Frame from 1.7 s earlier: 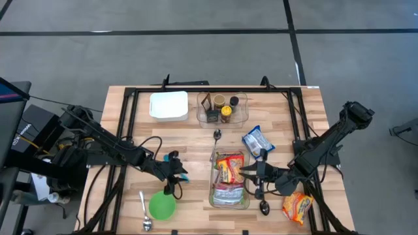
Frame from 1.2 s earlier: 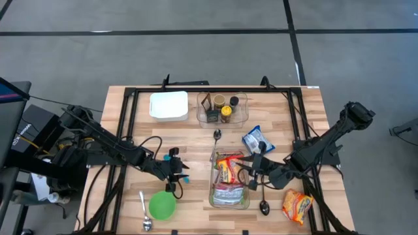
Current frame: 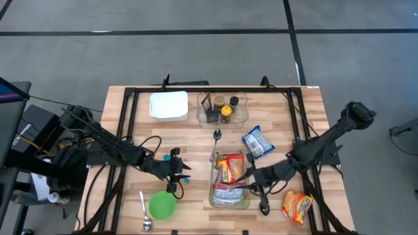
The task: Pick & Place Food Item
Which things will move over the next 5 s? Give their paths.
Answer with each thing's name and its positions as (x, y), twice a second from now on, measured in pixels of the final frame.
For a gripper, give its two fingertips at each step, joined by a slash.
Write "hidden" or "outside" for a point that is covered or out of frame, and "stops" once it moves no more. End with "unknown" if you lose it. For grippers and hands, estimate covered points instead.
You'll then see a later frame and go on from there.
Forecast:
robot's right gripper: (235, 187)/(233, 182) (243, 160)/(242, 156) (251, 149)/(251, 146) (250, 149)/(250, 146) (248, 151)/(248, 148) (248, 151)/(248, 147) (263, 140)/(263, 137) (269, 138)/(269, 134) stops

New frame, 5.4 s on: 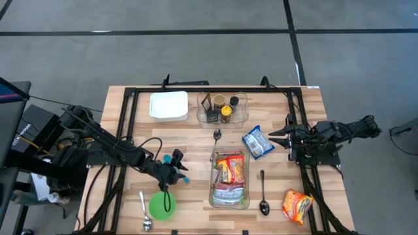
robot's left gripper: (188, 171)/(185, 176) (187, 171)/(185, 176) (178, 175)/(174, 180) (176, 170)/(172, 174) (177, 169)/(173, 173) stops

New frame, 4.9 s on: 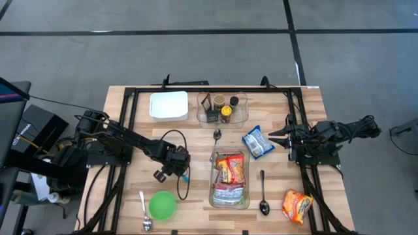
teal plastic spoon: (176, 168) (176, 168) (176, 168) (176, 168) (176, 168) (176, 168) (176, 168) (176, 168) (176, 168) (178, 166) (183, 162)
robot's left gripper: (178, 168)/(174, 171) (176, 171)/(175, 171) (176, 170)/(175, 171) (177, 168)/(174, 172) (177, 168)/(174, 171) (177, 168)/(174, 171) (176, 170)/(175, 171) (176, 170)/(175, 171) (176, 170)/(175, 171) (177, 167)/(177, 168) (181, 159)/(180, 160)

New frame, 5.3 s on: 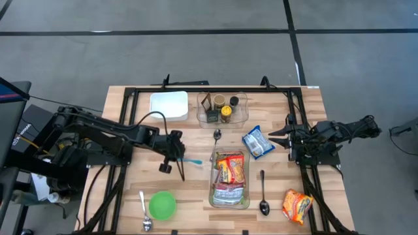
robot's left gripper: (183, 156)/(183, 157) (182, 160)/(182, 161) (184, 162)/(183, 163) (189, 161)/(188, 162) (188, 160)/(187, 162) (188, 157)/(185, 163) stops

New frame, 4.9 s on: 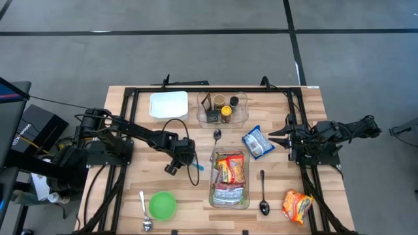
teal plastic spoon: (188, 162) (188, 162) (188, 163) (188, 163) (188, 163) (188, 163) (189, 161) (191, 160) (193, 159) stops
robot's left gripper: (188, 159)/(184, 165) (187, 160)/(185, 163) (186, 161)/(186, 162) (186, 160)/(186, 161) (186, 160)/(186, 161) (186, 160)/(186, 161) (186, 160)/(186, 161) (190, 158)/(189, 159) (192, 156)/(192, 157) stops

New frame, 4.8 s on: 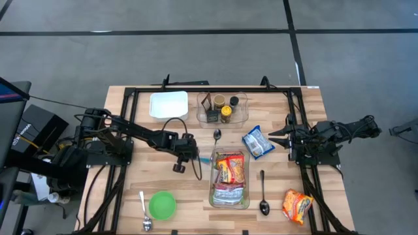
teal plastic spoon: (195, 158) (196, 157) (192, 154) (184, 137) (176, 118) (170, 107) stops
robot's left gripper: (192, 157)/(192, 158) (193, 157)/(193, 158) (190, 154)/(190, 155) (181, 137)/(181, 138) (174, 118)/(174, 118) (170, 106)/(170, 106) (169, 104)/(169, 105) (170, 106)/(171, 107) stops

